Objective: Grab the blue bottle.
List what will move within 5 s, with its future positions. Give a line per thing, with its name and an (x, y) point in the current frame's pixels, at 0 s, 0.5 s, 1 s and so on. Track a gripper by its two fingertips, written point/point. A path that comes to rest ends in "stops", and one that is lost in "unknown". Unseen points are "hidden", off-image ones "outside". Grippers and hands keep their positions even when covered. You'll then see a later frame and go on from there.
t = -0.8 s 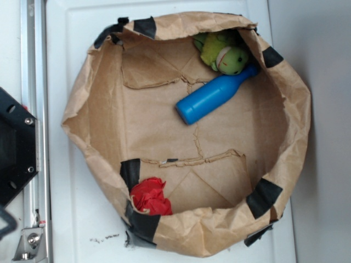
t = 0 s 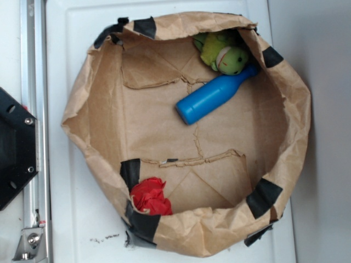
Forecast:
blue plastic bottle: (215, 95) (215, 95) (215, 95) hidden hidden hidden hidden (215, 95) (216, 95) (216, 93) (211, 111)
robot's right gripper: outside (22, 166)/(33, 259) (48, 158)/(61, 246) (182, 117)/(202, 189) (209, 108)/(249, 159) (209, 108)/(250, 158) (200, 109)/(231, 156) (200, 111)/(225, 156) (205, 105)/(230, 148) (216, 93)/(240, 135) (209, 95)/(232, 134)

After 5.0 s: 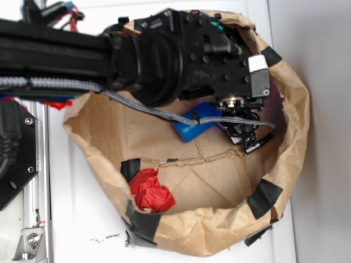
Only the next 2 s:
blue plastic bottle: (211, 111) (205, 107) (199, 104) (205, 124) (218, 158)
robot's right gripper: (209, 95)/(232, 134) (190, 101)/(213, 139) (185, 105)/(205, 136) (189, 110)/(213, 145) (194, 153)/(223, 200)

